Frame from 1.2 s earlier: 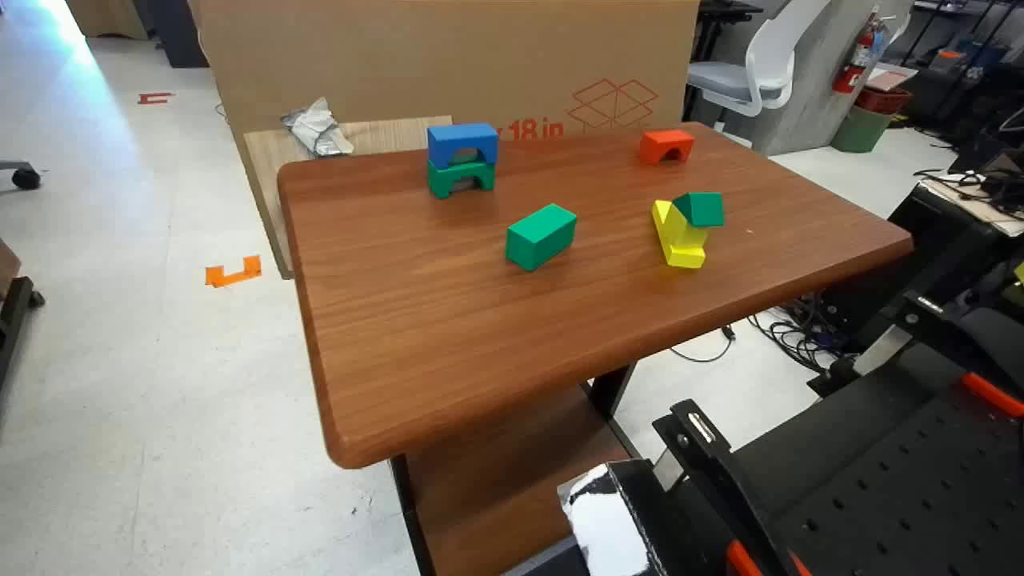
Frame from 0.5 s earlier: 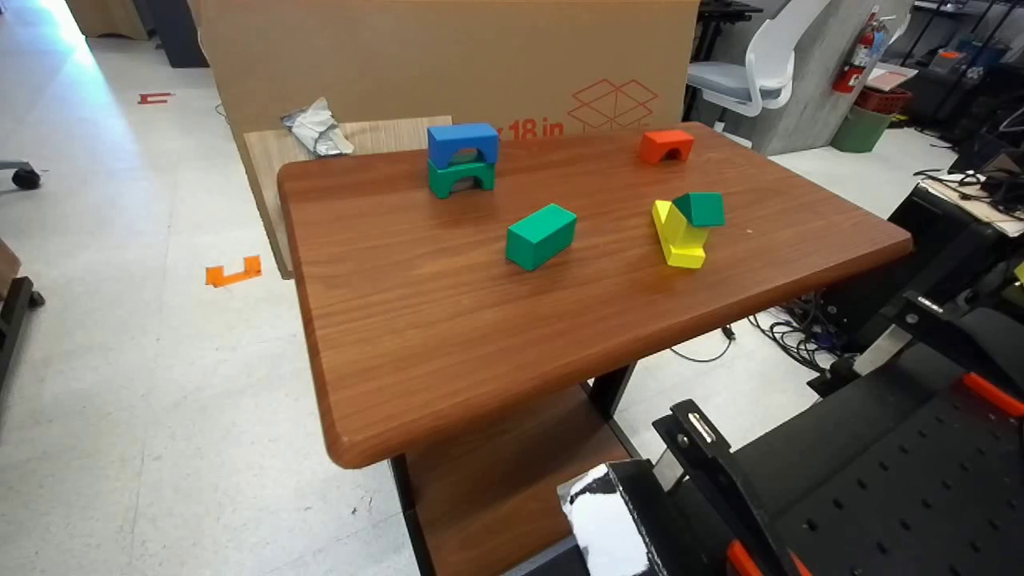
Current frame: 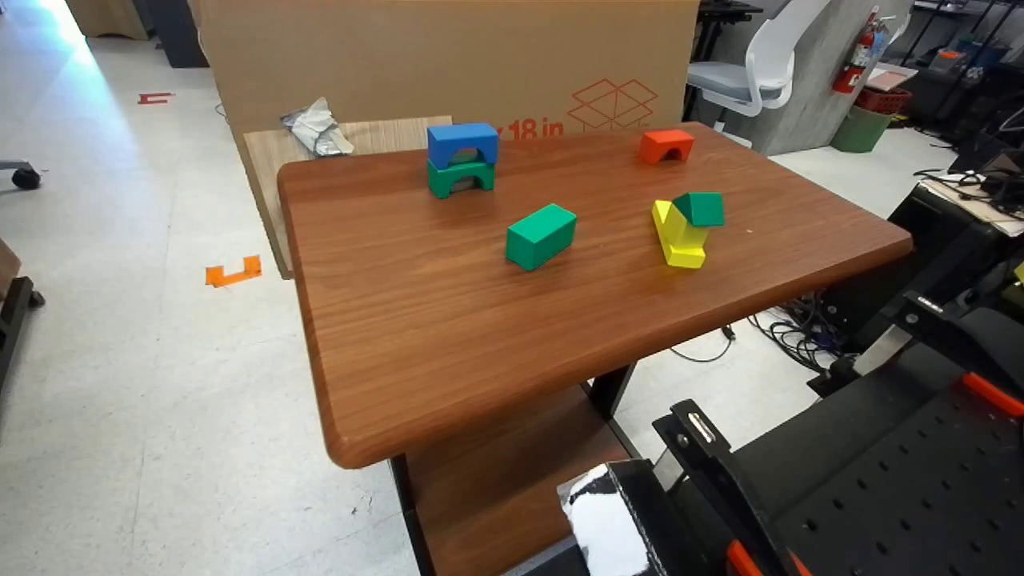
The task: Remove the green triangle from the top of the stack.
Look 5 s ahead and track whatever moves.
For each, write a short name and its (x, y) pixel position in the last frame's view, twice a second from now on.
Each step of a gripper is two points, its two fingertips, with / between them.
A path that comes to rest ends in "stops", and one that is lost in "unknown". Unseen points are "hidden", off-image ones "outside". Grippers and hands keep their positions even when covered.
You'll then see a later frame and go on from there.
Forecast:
green triangular block: (699, 208) (699, 208) (699, 208) (699, 208) (699, 208) (699, 208) (699, 208) (699, 208) (699, 206) (702, 189) (725, 142)
gripper: outside outside outside (919, 76)/(907, 100) (793, 144)/(748, 162) (750, 164)/(690, 181) (728, 177)/(661, 195) (723, 189)/(660, 212) (700, 206)/(675, 216) (701, 184)/(676, 191) (740, 96)/(716, 94)

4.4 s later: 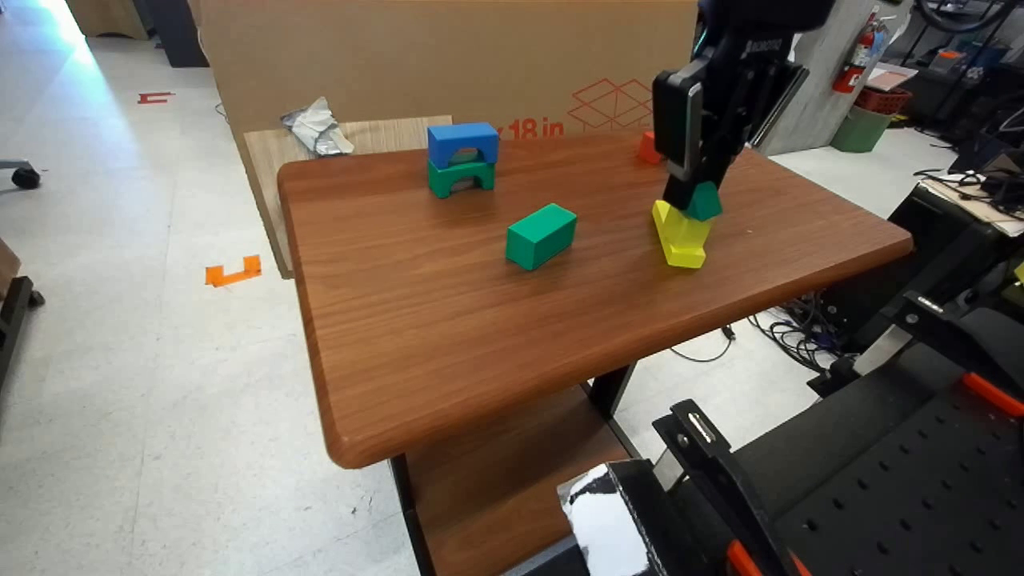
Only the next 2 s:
green triangular block: (698, 198) (720, 151) (742, 104) (730, 164) (728, 184)
gripper: (701, 196)/(676, 205) (729, 106)/(705, 106) (745, 107)/(724, 106) (728, 172)/(710, 172) (731, 184)/(714, 187)

